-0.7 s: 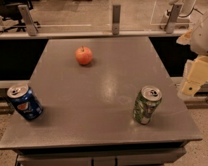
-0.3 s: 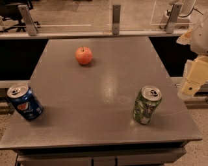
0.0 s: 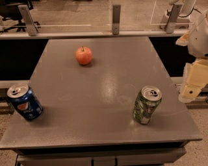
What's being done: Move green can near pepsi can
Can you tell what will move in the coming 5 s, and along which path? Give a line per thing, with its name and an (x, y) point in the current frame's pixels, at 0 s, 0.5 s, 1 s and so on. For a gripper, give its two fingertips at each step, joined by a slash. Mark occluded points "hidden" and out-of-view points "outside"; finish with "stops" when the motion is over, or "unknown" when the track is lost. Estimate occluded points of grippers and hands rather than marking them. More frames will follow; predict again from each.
robot gripper: (176, 43)/(184, 101) (168, 53)/(181, 111) (162, 56)/(178, 114) (153, 59)/(172, 117) (146, 61)/(169, 120) (141, 63)/(164, 120) (137, 65)/(161, 121) (134, 69)/(160, 125) (134, 74)/(158, 124) (136, 79)/(154, 120) (137, 87)/(147, 111)

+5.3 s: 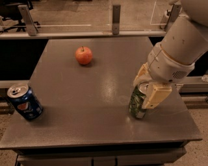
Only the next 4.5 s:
green soda can: (142, 100) (124, 86) (100, 68) (70, 67) (46, 77) (42, 90) (41, 95) stops
blue pepsi can: (25, 102) (25, 102) (25, 102) (25, 102) (25, 102) (22, 103) (19, 105) stops
robot gripper: (134, 84)/(144, 108) (117, 71)/(127, 93) (92, 52)/(103, 74) (61, 50)/(73, 72) (34, 62)/(48, 83) (30, 76)/(44, 95) (28, 80)/(43, 100) (27, 78)/(44, 101) (23, 73)/(48, 105) (26, 66)/(57, 106)

